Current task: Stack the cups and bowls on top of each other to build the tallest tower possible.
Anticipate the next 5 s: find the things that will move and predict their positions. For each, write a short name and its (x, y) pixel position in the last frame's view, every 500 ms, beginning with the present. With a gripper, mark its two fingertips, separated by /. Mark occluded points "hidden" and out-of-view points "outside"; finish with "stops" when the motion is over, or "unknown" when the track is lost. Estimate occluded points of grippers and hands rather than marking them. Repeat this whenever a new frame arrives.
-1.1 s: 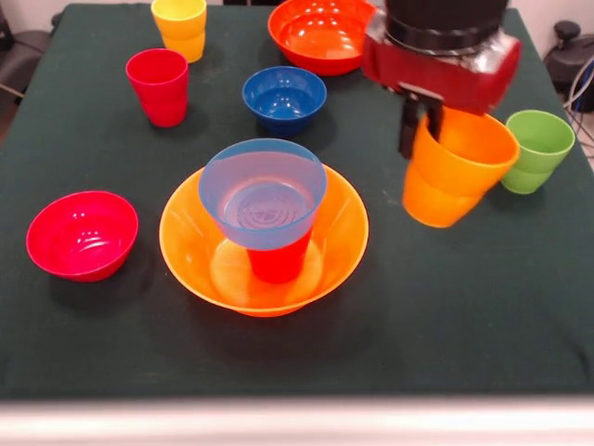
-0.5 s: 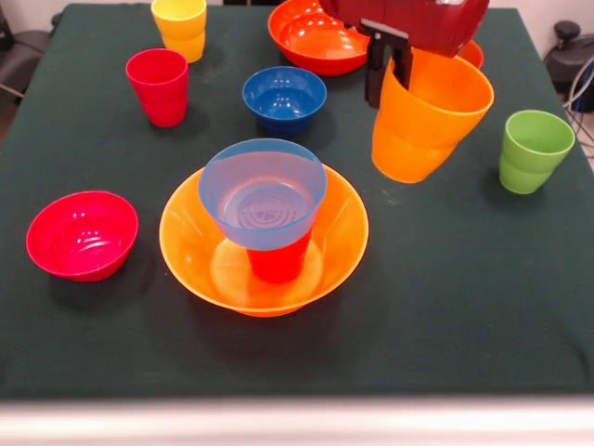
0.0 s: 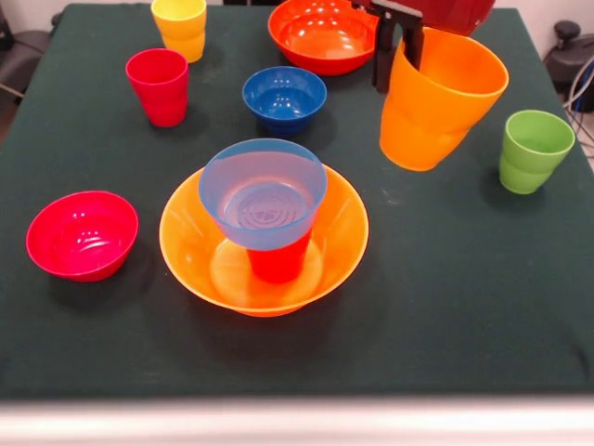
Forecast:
orange plastic cup: (439, 97) (415, 85) (412, 80) (399, 84) (375, 91) (342, 97) (330, 98) (330, 103) (329, 107) (305, 109) (281, 115)
gripper: (396, 96)/(396, 96) (371, 85)/(371, 85) (368, 78)/(368, 78) (359, 83)/(359, 83) (336, 91)/(336, 91) (309, 96)/(309, 96) (292, 97)/(292, 97) (281, 102)/(281, 102) (292, 106)/(292, 106) (276, 109)/(276, 109) (250, 114)/(250, 114)

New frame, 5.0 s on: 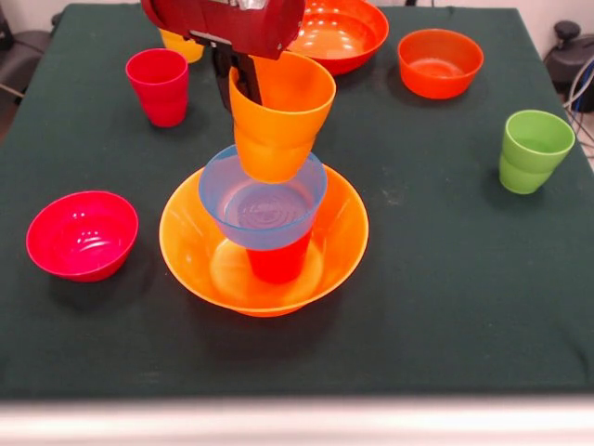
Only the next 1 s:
orange plastic cup: (281, 115) (283, 119) (291, 124)
gripper: (248, 115)/(248, 115) (248, 120)/(248, 120) (257, 123)/(257, 123)

